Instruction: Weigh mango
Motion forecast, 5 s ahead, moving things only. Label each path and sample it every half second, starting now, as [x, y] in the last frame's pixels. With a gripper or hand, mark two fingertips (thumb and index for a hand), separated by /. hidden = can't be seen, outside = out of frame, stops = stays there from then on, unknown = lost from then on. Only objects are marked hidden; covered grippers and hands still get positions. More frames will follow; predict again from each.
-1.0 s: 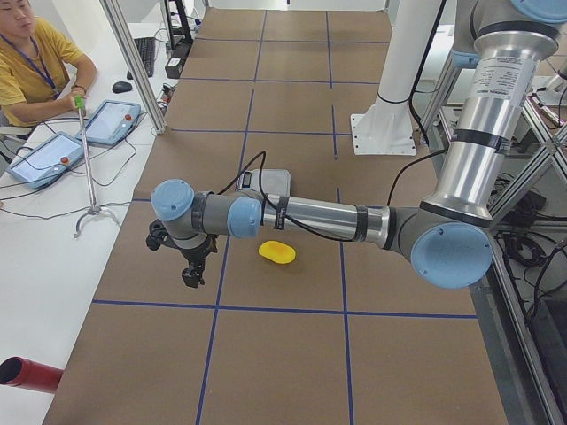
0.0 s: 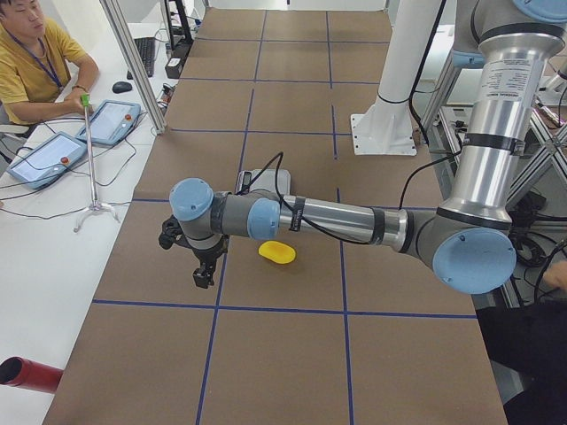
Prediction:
yellow mango: [277, 252] [277, 252] [277, 252] [277, 252] [277, 252] [276, 253] [275, 251] [260, 205] [254, 175] [259, 173] [261, 175]
black robot gripper: [201, 288]/[210, 283] [202, 281]/[210, 277] [222, 274]/[230, 268] [244, 267]/[251, 259] [266, 260]/[273, 249] [269, 263]/[276, 251] [270, 263]/[276, 251] [258, 215]/[262, 204] [254, 184]/[256, 175] [260, 182]/[261, 173] [262, 185]/[262, 175]

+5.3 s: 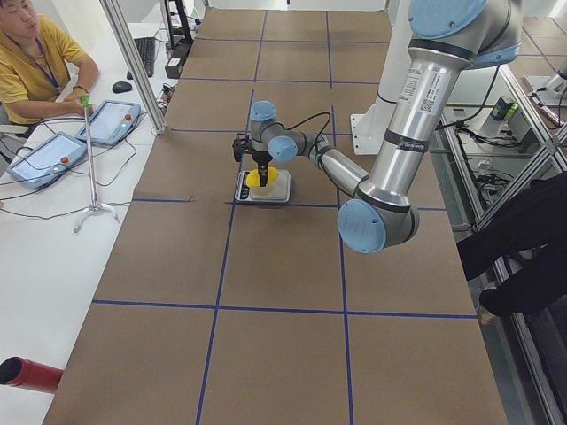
black robot gripper: [263, 186]/[263, 176] [264, 187]/[264, 176] [262, 182]/[263, 172] [238, 216]/[241, 205] [218, 256]/[223, 243] [234, 287]/[238, 275] [249, 318]/[252, 306] [254, 330]/[257, 318] [248, 322]/[252, 311] stops
human hand on the right: [67, 97]/[71, 104] [67, 97]/[71, 104] [43, 62]/[34, 60] [36, 38]/[31, 31] [35, 27]/[35, 17] [37, 54]/[38, 51] [40, 81]/[41, 84] [41, 95]/[43, 102] stops

